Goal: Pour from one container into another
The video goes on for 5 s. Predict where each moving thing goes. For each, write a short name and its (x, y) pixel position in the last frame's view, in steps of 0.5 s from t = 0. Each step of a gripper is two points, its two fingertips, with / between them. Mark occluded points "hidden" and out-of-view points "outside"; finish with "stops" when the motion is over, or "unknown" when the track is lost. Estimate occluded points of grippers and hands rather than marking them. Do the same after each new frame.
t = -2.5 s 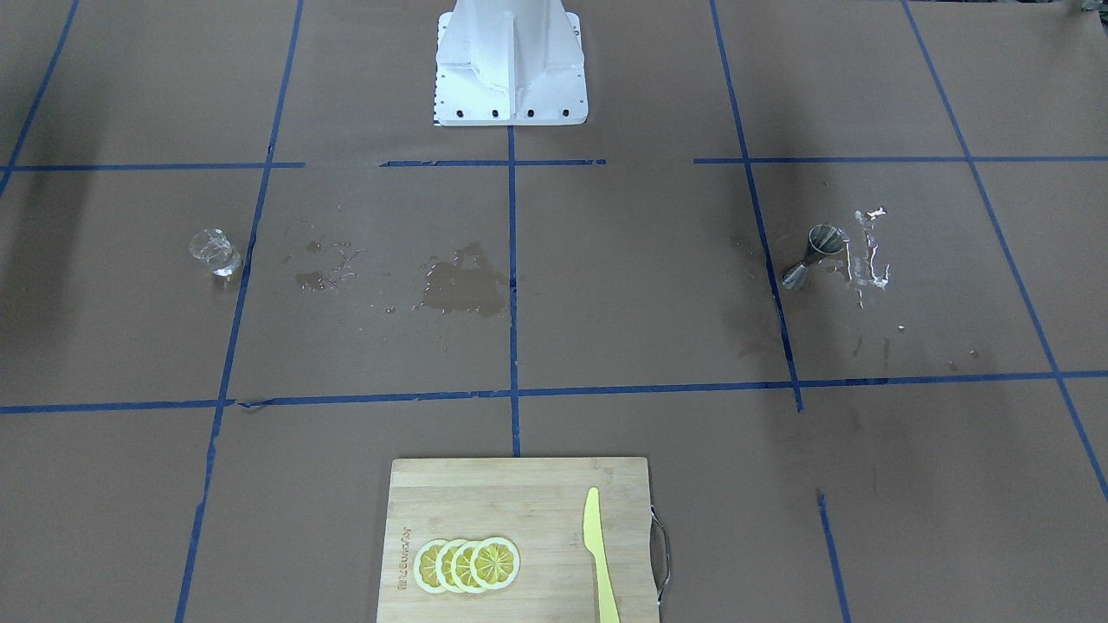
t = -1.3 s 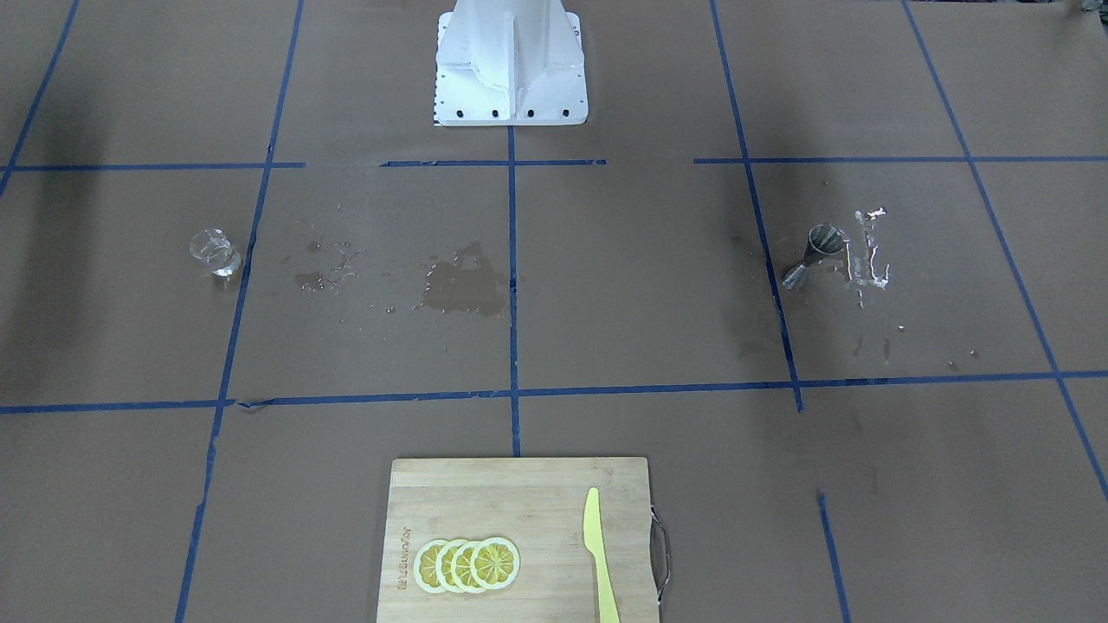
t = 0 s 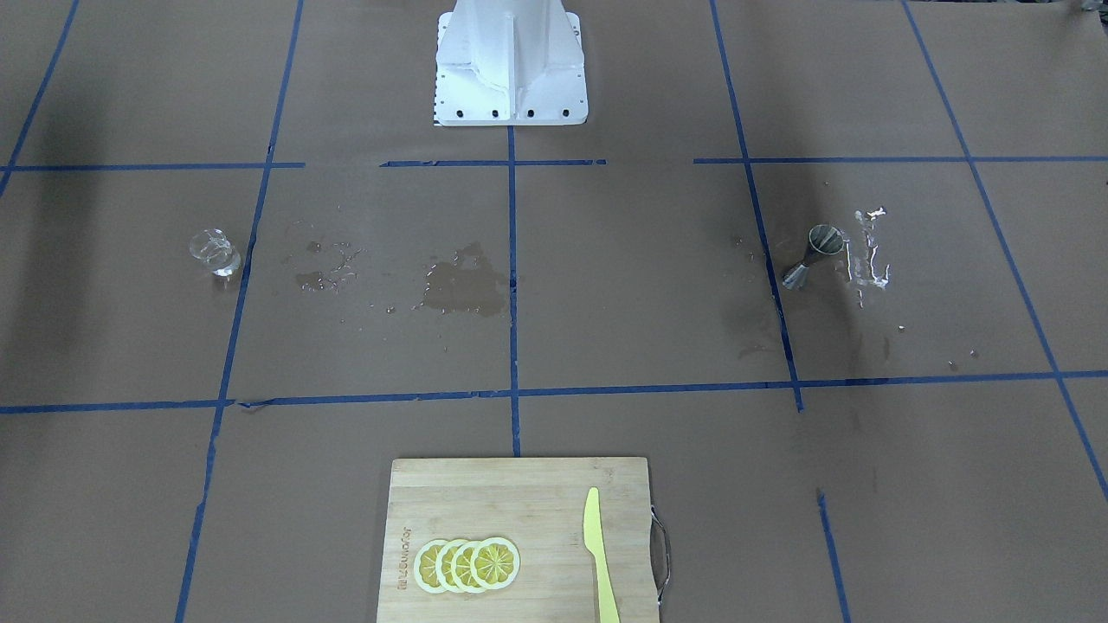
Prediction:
robot's left gripper: outside (1049, 251)/(982, 210) (969, 256)/(907, 219) (903, 258)/(843, 229) (876, 250)/(816, 227) (858, 256)/(800, 236) (847, 268)/(790, 250) (838, 272)/(785, 255) (825, 275)/(790, 264) stops

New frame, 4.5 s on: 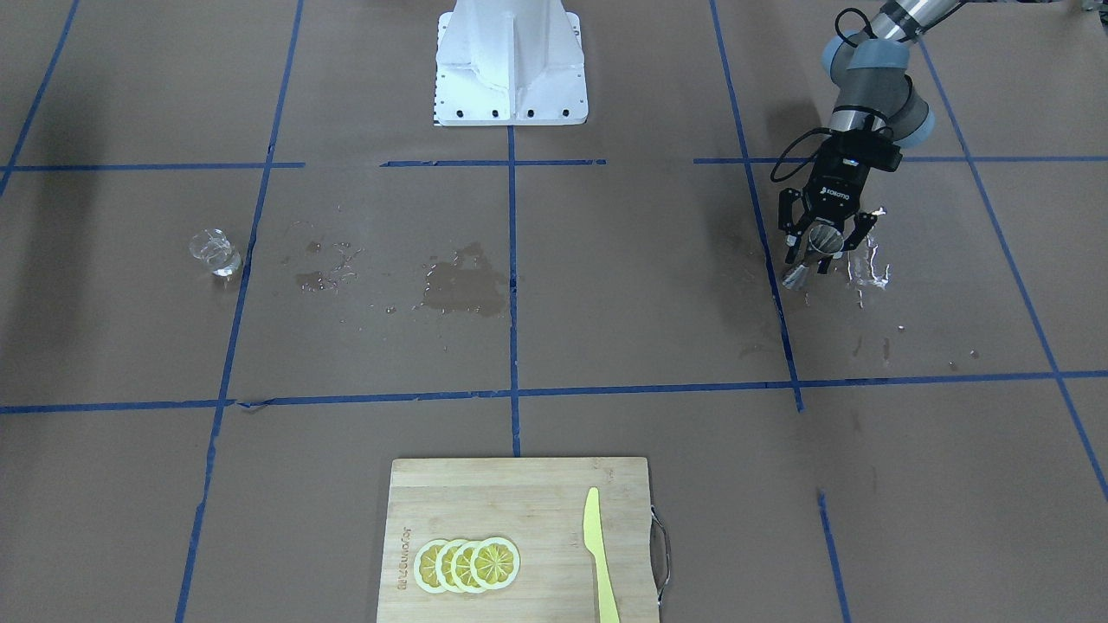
steel jigger: (814, 254) (814, 256) (806, 249) (793, 237) (780, 226) (755, 218) (700, 223) (606, 246) (542, 244) (480, 242) (480, 238)
robot's left gripper: (821, 275)/(791, 265) (821, 275)/(790, 265) (811, 272)/(799, 268) (806, 264)/(793, 259) (775, 245)/(764, 237) (755, 238)/(744, 229) (701, 240)/(694, 230) (599, 265)/(593, 254) (515, 273)/(511, 261) (478, 261)/(475, 250) (474, 252)/(471, 240)

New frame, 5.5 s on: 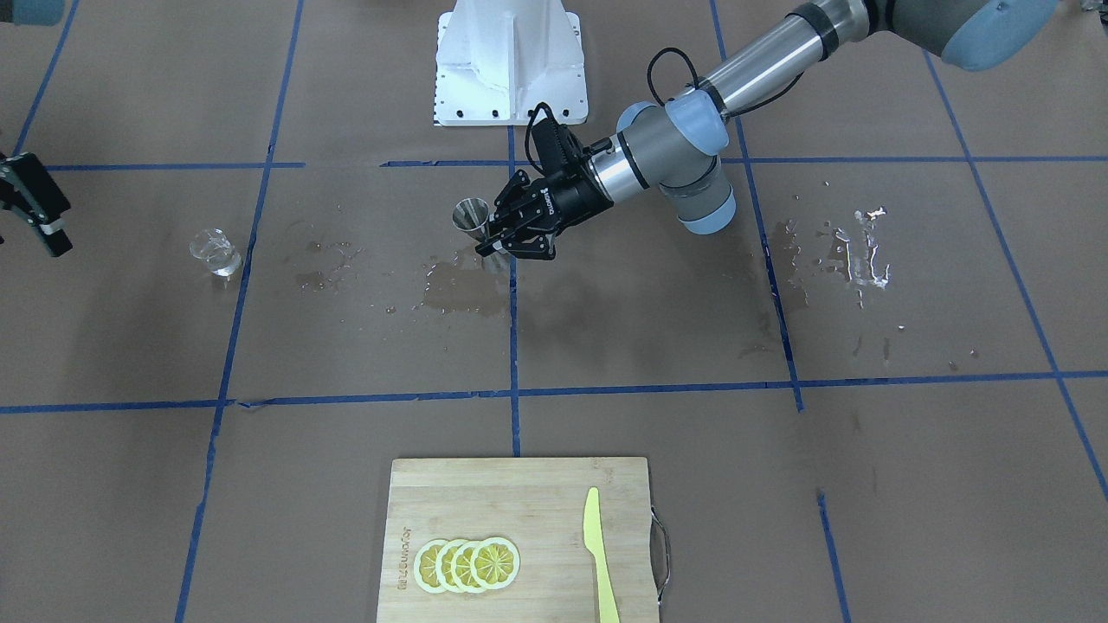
clear glass cup: (215, 253) (215, 253) (215, 253) (215, 253) (215, 253) (215, 253) (215, 253) (214, 252) (211, 251) (220, 238) (230, 223)
robot's right gripper: (59, 252)/outside (158, 254)/(94, 247) (205, 243)/(142, 237) (226, 247)/(164, 243) (233, 250)/(171, 246) (239, 258)/(178, 254) (246, 268)/(186, 263) (234, 275)/(195, 271) (230, 274)/(197, 271) (233, 264)/(199, 262) (247, 250)/(211, 248)

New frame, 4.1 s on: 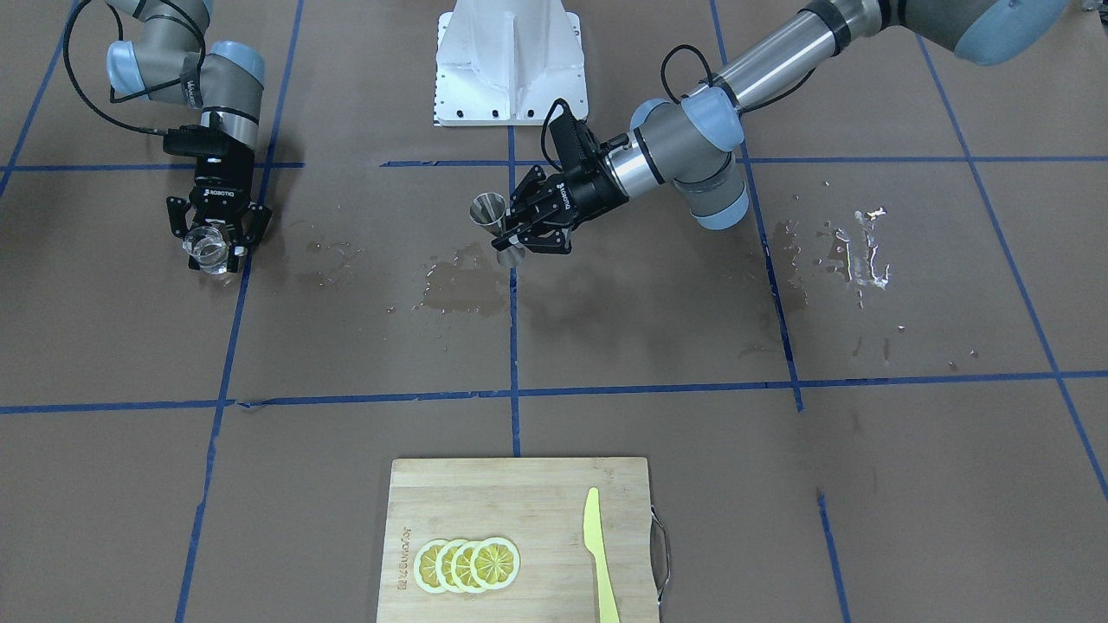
clear glass cup: (211, 251) (221, 236) (231, 222) (280, 211) (341, 201) (403, 192) (427, 191) (434, 193) (440, 196) stops
robot's right gripper: (230, 273)/(197, 271) (235, 262)/(201, 260) (250, 248)/(213, 246) (303, 235)/(264, 236) (370, 222)/(331, 225) (430, 217)/(391, 216) (447, 221)/(409, 217) (441, 226)/(408, 219) (441, 225)/(412, 216) stops

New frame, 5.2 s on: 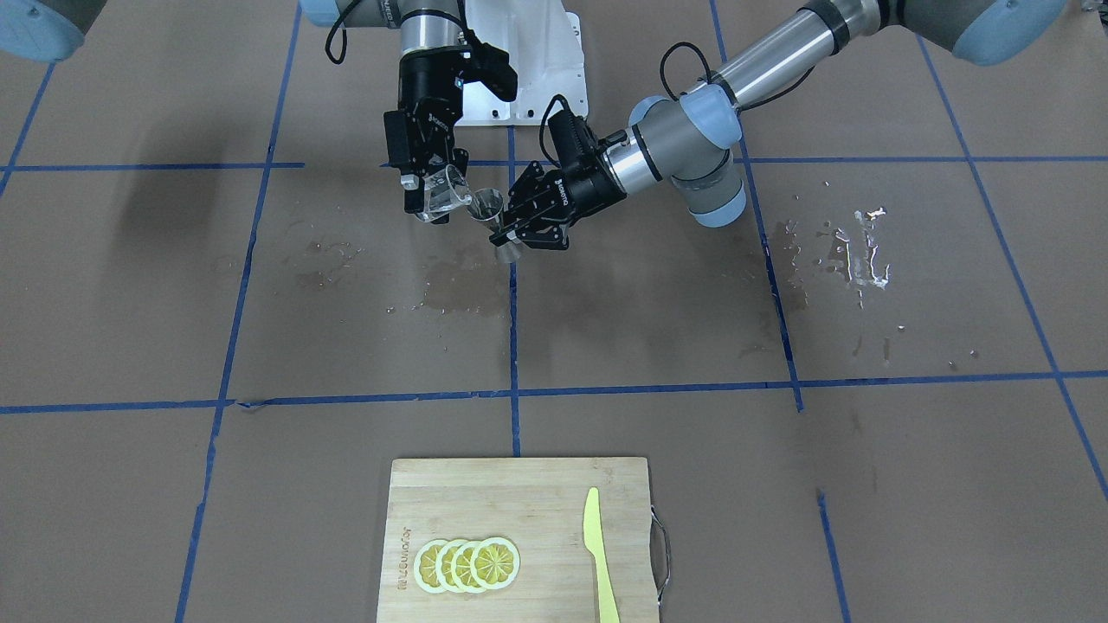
steel jigger: (495, 223) (495, 223) (495, 223) (494, 222) (493, 222) (493, 222) (492, 220) (509, 217) (541, 211) (572, 206) (639, 203)
clear glass cup: (445, 194) (445, 190) (445, 186) (444, 186) (443, 186) (443, 177) (440, 172) (411, 181) (363, 201) (315, 222) (302, 227)
robot's left gripper: (492, 242)/(489, 230) (492, 242)/(490, 231) (492, 241)/(489, 230) (491, 240)/(489, 229) (491, 239)/(488, 228) (490, 239)/(488, 227) (490, 238)/(487, 227) (490, 235)/(488, 224) (511, 229)/(508, 217) (555, 223)/(551, 210) (638, 235)/(632, 222)
robot's right gripper: (438, 221)/(416, 211) (439, 217)/(418, 207) (437, 213)/(419, 201) (436, 213)/(420, 201) (433, 214)/(418, 202) (437, 206)/(420, 194) (444, 201)/(417, 192) (431, 205)/(395, 203) (382, 228)/(340, 231) (334, 251)/(291, 254) (324, 254)/(281, 257)

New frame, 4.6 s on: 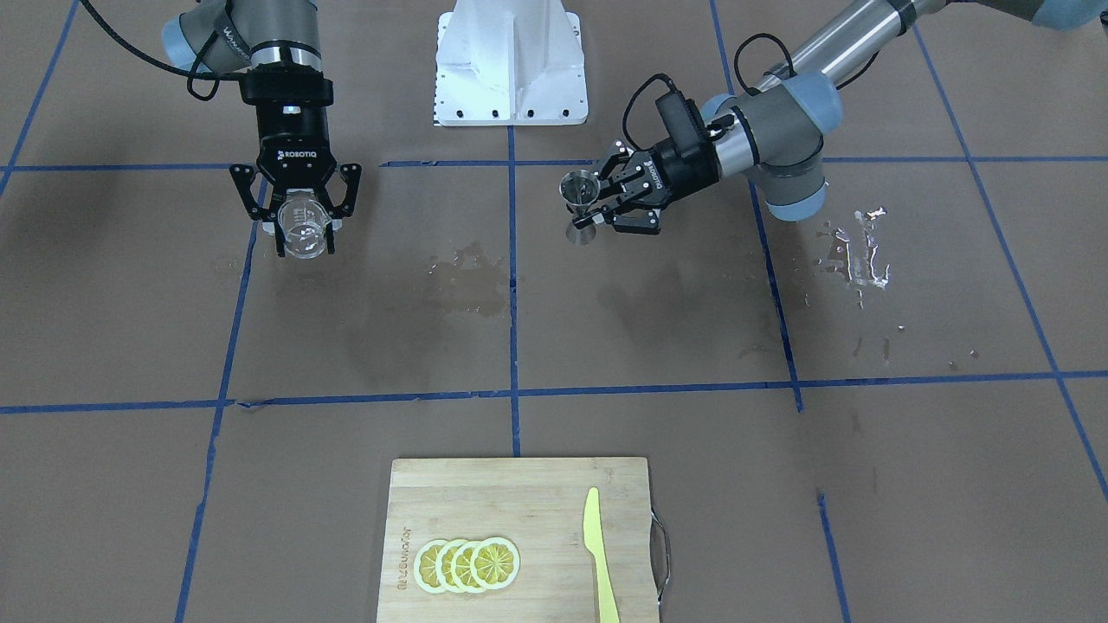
steel jigger: (580, 204) (658, 203) (736, 202) (814, 201) (823, 203) (825, 205) (824, 213) (822, 223) (820, 228) (818, 233) (816, 236)
robot's left gripper: (572, 224)/(568, 212) (656, 235)/(650, 223) (731, 234)/(723, 222) (801, 226)/(791, 215) (812, 220)/(801, 210) (808, 225)/(797, 218) (827, 236)/(814, 231) (818, 244)/(805, 239) (811, 248)/(799, 243) stops

